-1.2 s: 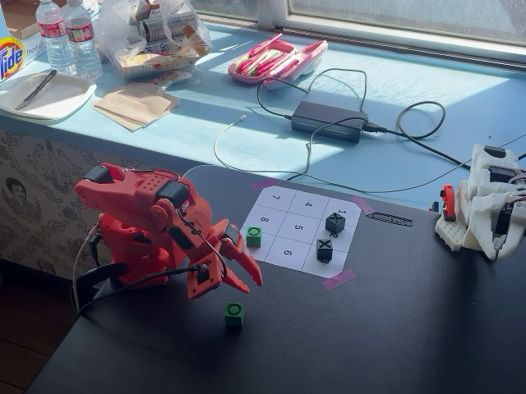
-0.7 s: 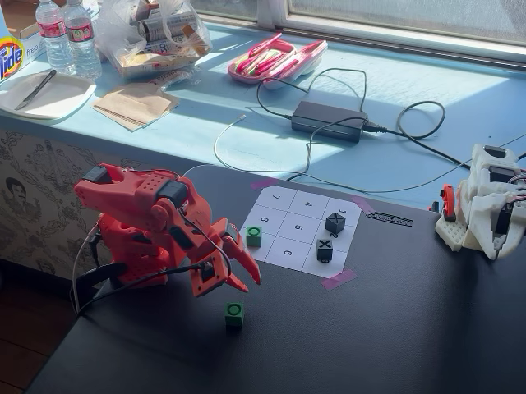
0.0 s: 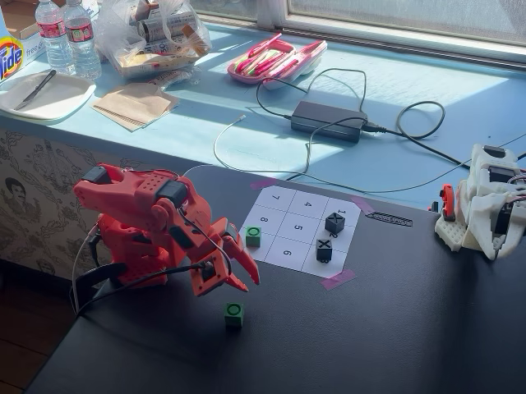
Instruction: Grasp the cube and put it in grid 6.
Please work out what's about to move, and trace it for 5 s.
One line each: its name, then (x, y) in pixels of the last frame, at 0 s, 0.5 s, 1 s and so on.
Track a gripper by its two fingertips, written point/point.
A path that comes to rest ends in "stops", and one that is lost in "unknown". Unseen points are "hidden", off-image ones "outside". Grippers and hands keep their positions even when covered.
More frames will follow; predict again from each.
green cube marked O: (234, 315) (234, 315) (234, 315) (234, 315) (234, 315) (234, 315) (234, 312) (234, 301) hidden (282, 242) (285, 248)
left gripper: (247, 291)/(258, 284) (247, 291)/(255, 286) (247, 290)/(250, 287) (240, 292)/(251, 289) (224, 302)/(250, 297) (217, 312)/(252, 306) (222, 318)/(253, 312) (235, 298)/(252, 293) (265, 256)/(281, 248) (275, 250)/(291, 241) (278, 256)/(300, 243)

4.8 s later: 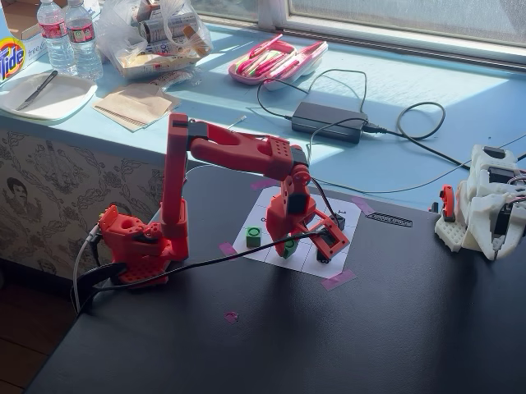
left gripper: (280, 255)/(296, 246) (274, 257)/(307, 238) (276, 253)/(320, 226) (249, 282)/(271, 269) (235, 306)/(239, 304) (242, 301)/(246, 299) (245, 295)/(248, 294) stops

